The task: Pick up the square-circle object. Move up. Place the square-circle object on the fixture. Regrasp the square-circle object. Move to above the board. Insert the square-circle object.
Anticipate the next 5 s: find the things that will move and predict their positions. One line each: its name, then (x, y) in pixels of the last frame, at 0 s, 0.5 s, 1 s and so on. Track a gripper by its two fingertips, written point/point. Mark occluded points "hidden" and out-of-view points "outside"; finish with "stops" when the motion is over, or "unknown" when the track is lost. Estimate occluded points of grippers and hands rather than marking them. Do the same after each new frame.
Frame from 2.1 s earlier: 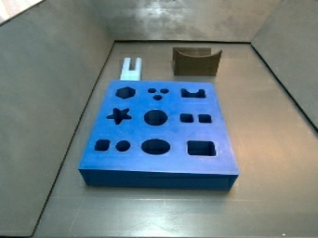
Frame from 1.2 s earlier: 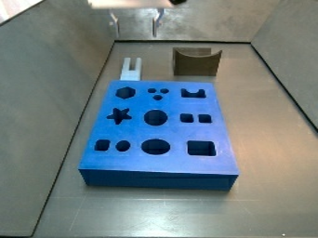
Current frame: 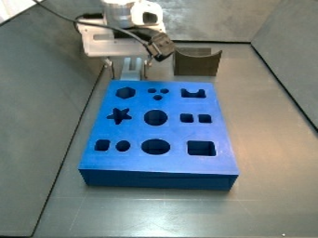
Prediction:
light blue square-circle peg: (131, 71) (130, 71) (132, 70) (132, 68) (131, 56) (129, 40) (130, 25) (132, 8) hidden hidden hidden
gripper: (145, 76)/(116, 77) (138, 77)/(125, 78) (140, 75)/(128, 76) (140, 75)/(127, 76) (140, 61)/(126, 62) (140, 47)/(125, 48) (138, 25)/(122, 26) (139, 7)/(123, 8) outside outside outside

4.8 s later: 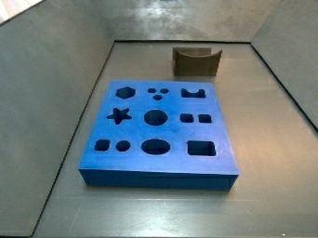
light blue square-circle peg: hidden (186, 0) (195, 0) (201, 0) (201, 12) (200, 36) (200, 51) stops
gripper: outside (193, 4)/(177, 5) (204, 6)/(188, 7) (211, 6)/(195, 7) (207, 19)/(192, 19) (205, 46)/(192, 46) (205, 57)/(192, 56) (215, 50)/(185, 49) (221, 26)/(188, 26) (211, 20)/(178, 19) (192, 20)/(159, 19)

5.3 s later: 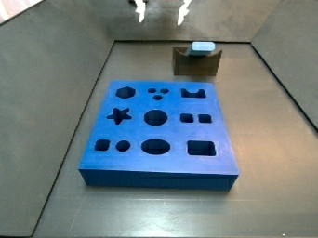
gripper: (179, 27)/(146, 25) (171, 54)/(140, 47) (169, 56)/(144, 43) (166, 58)/(149, 37) (163, 58)/(155, 30) (158, 58)/(159, 25) (154, 57)/(158, 25) (155, 57)/(156, 25) (169, 57)/(168, 24) (183, 57)/(183, 24) (194, 58)/(195, 25)

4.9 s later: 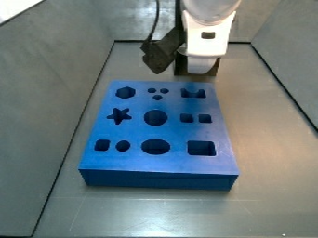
light blue square-circle peg: hidden (199, 52) (208, 21) (205, 0) hidden hidden hidden (126, 0) (126, 1) (135, 7) (143, 16)
gripper: (192, 58)/(193, 25) (199, 49)/(200, 34) (203, 24)/(204, 7) outside outside outside outside outside outside outside outside

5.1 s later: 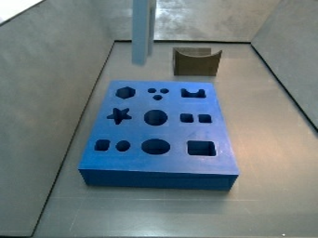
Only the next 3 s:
light blue square-circle peg: (144, 18) (137, 37) (127, 44) (124, 76) (117, 92) (112, 104) (112, 114)
gripper: outside (152, 4)/outside (137, 12)/(117, 5) (128, 54)/(118, 43) (123, 82)/(121, 67) (90, 93)/(97, 76) (99, 108)/(107, 91)

